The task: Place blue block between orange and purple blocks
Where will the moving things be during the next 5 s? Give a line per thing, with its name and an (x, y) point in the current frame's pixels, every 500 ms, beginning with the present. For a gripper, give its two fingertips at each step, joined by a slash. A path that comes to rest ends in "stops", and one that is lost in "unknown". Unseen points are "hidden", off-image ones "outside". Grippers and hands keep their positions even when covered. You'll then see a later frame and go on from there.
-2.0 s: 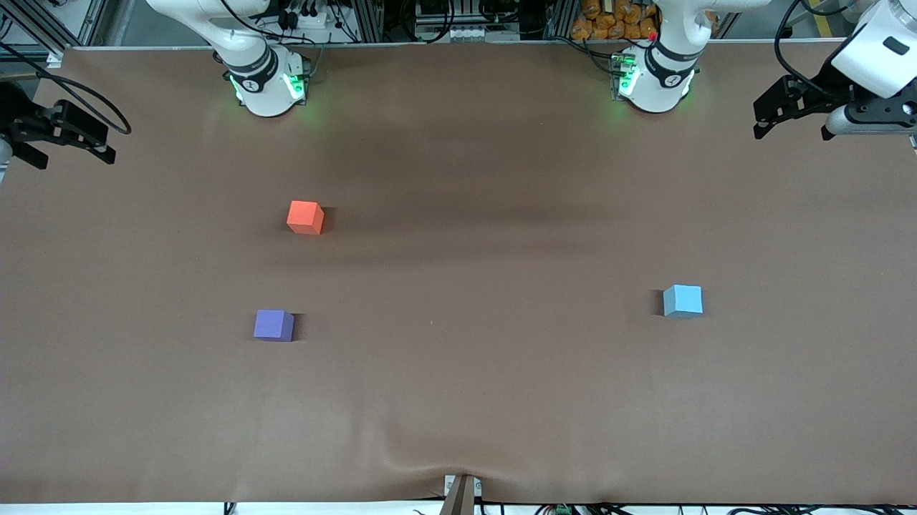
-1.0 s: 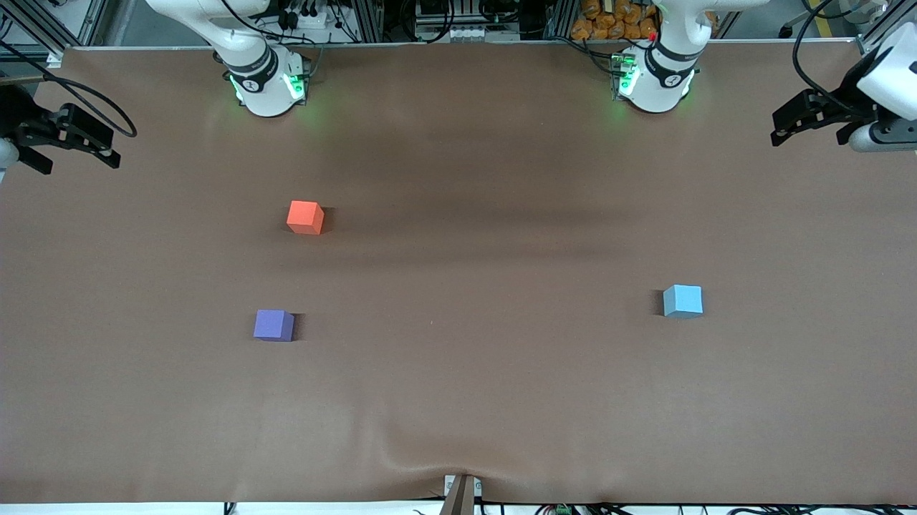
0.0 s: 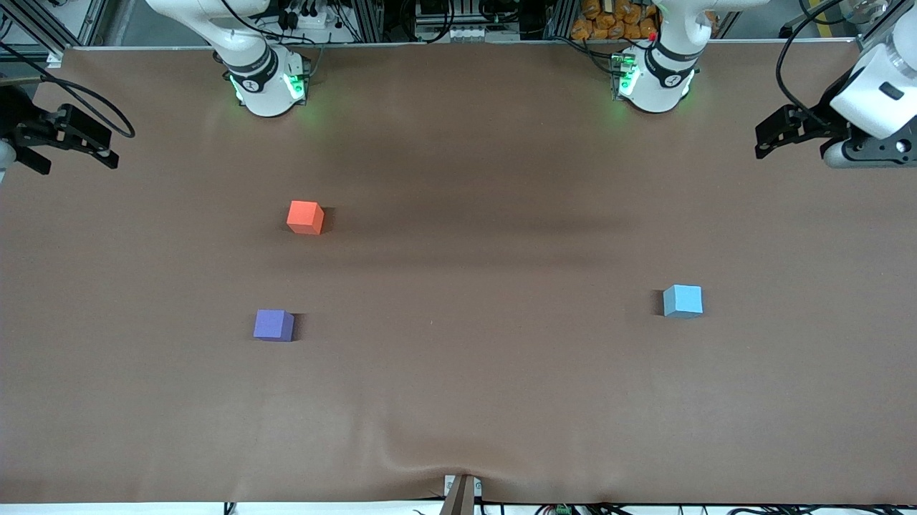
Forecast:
light blue block: (683, 300) (683, 300) (683, 300) (683, 300) (683, 301) (681, 302) hidden hidden hidden (440, 253) (440, 253)
robot's left gripper: (759, 155)/(819, 155) (728, 234)/(776, 231) (696, 283)/(738, 281) (680, 295)/(719, 294) (667, 302)/(705, 301) (660, 303)/(682, 304) (577, 292)/(600, 295) (455, 256)/(477, 258) (427, 248)/(448, 251) (416, 248)/(454, 251) (512, 228)/(565, 218)
robot's right gripper: (52, 169)/(115, 163) (50, 169)/(113, 164) (49, 169)/(111, 164) (50, 169)/(112, 164) (50, 169)/(112, 164) (50, 169)/(112, 164) (52, 172)/(114, 166) (53, 173)/(114, 168) (88, 200)/(144, 195) (162, 218)/(214, 212) (279, 227)/(325, 221)

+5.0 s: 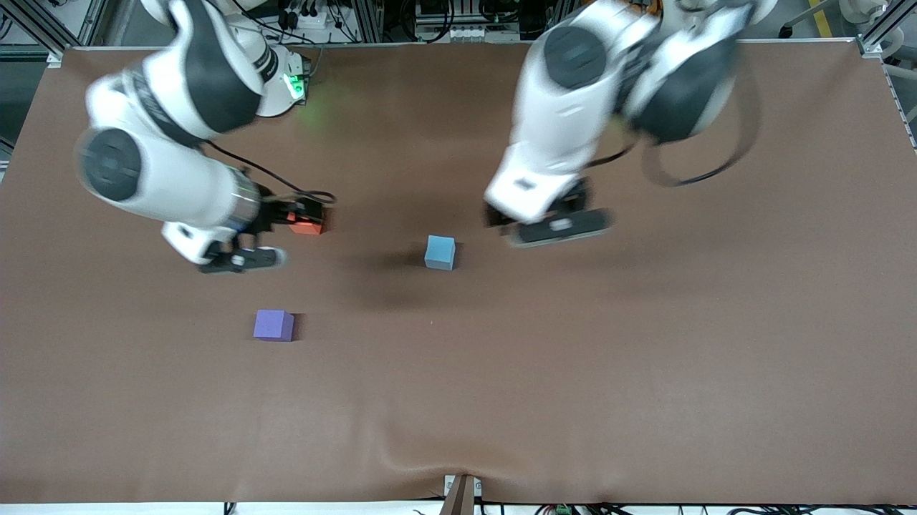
light blue block: (440, 253) (440, 253) (440, 253) (440, 253) (440, 253) (429, 255) (363, 269) (321, 273) (297, 270) (290, 269) (288, 269)
robot's left gripper: (507, 229)/(560, 219) (687, 218)/(747, 205) (777, 194)/(839, 185) (772, 182)/(829, 173) (770, 182)/(827, 173) (767, 185)/(825, 177) (761, 181)/(819, 174) (752, 176)/(811, 169) (749, 174)/(808, 167) (745, 175)/(803, 169) (742, 177)/(800, 171)
robot's right gripper: (276, 226)/(322, 220) (398, 237)/(439, 236) (413, 247)/(451, 248) (411, 253)/(449, 254) (415, 251)/(453, 253) (426, 252)/(449, 254) (375, 267)/(395, 267) (289, 272)/(310, 271) (280, 268)/(300, 268) (276, 270)/(295, 270) (272, 269)/(294, 270)

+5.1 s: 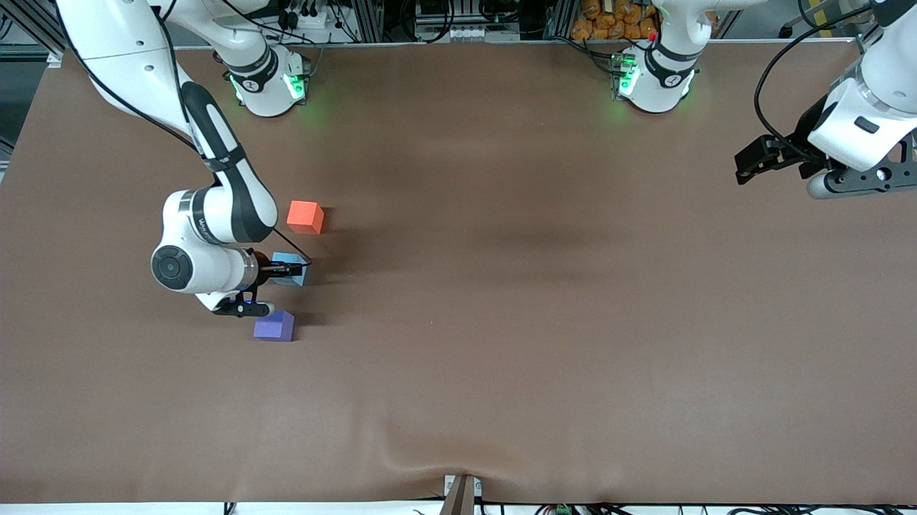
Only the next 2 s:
robot's left gripper: (741, 179)/(799, 173) (742, 180)/(800, 174) (743, 179)/(801, 174) (750, 174)/(809, 168) (762, 145)/(824, 138)
robot's right gripper: (267, 269)/(296, 269) (235, 273)/(275, 272) (141, 274)/(190, 273) (39, 196)/(100, 196) (45, 164)/(105, 165)

